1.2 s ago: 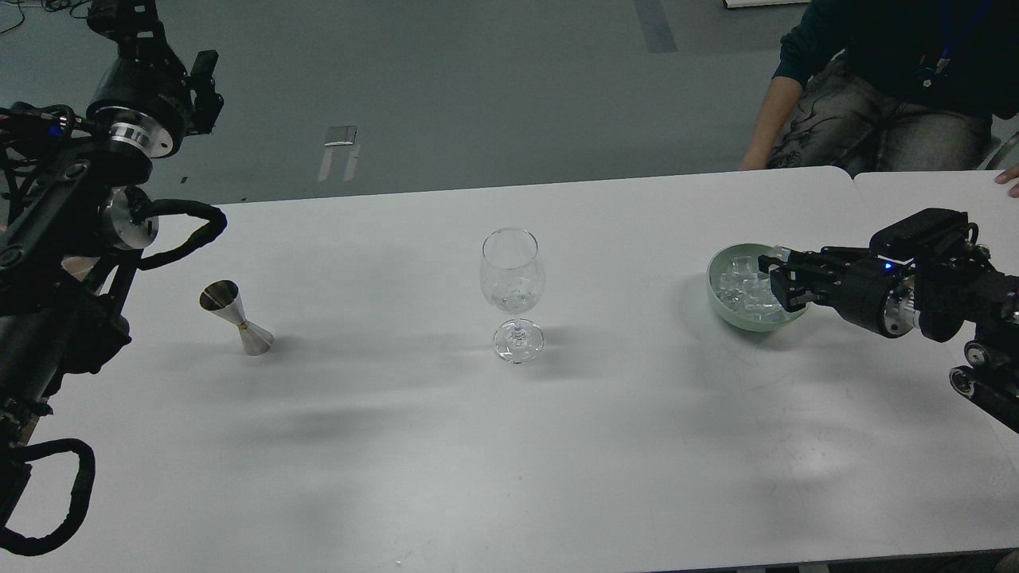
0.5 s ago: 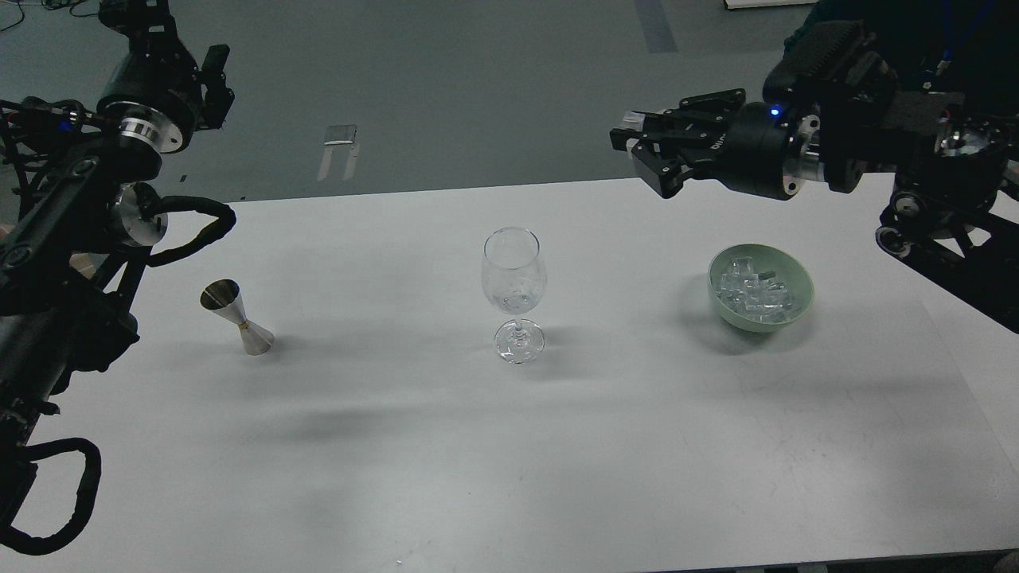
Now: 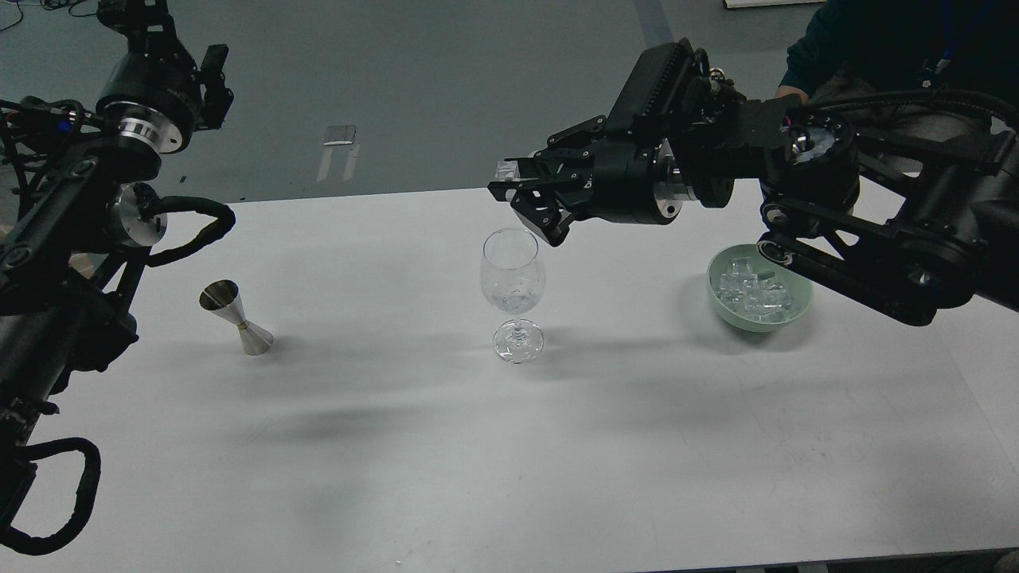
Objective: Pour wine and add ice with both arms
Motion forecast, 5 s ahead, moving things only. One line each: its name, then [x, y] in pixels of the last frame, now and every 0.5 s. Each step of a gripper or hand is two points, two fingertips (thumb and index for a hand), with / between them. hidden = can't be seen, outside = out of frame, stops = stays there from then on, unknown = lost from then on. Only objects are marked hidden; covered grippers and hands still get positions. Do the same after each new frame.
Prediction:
clear ice cube: [508, 170] [497, 218] [496, 226] [500, 213] [500, 219] [501, 227] [504, 233] [506, 254] [511, 296] stops
right robot hand: [519, 166]/[490, 186] [506, 210]/[483, 233] [505, 218]/[481, 240] [510, 206]/[484, 227] [510, 211]/[484, 232] [511, 219]/[486, 241] [512, 226]/[490, 248] [506, 221]/[484, 248] [494, 199]/[472, 234] [487, 138]/[459, 177] outside
robot's right gripper: [502, 189]/[502, 189] [501, 245]/[501, 245] [494, 242]/[494, 242] [497, 230]/[497, 230] [497, 233]/[497, 233] [500, 244]/[500, 244] [502, 249]/[502, 248] [492, 260]/[506, 235] [481, 257]/[501, 224] [462, 150]/[510, 91] outside

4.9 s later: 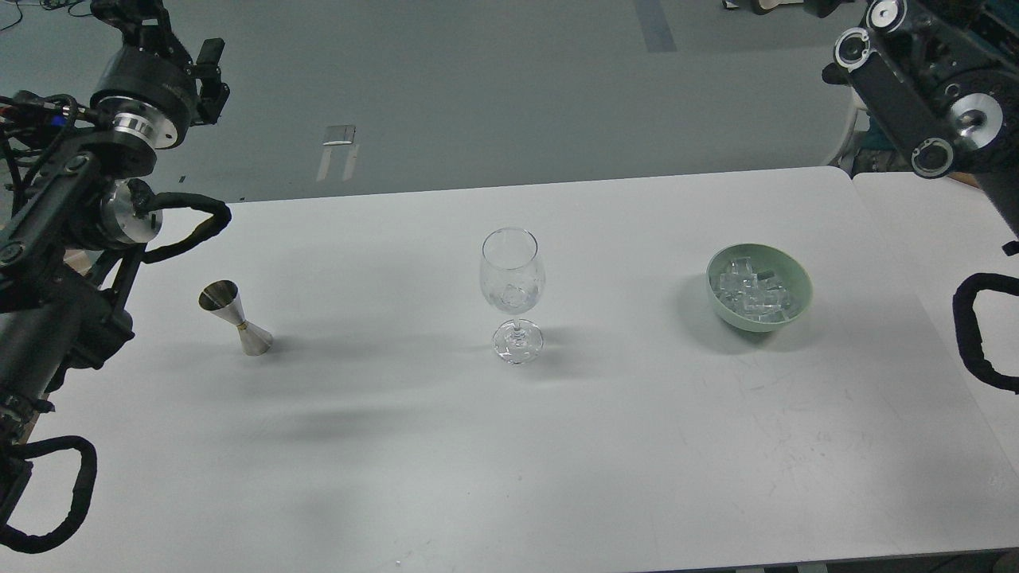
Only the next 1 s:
left robot hand: [218, 40]/[94, 8] [241, 55]/[120, 24] [269, 68]/[151, 40]
robot's left gripper: outside/[211, 36] outside/[230, 46] outside/[263, 64]
robot's right gripper: outside outside outside/[723, 8]

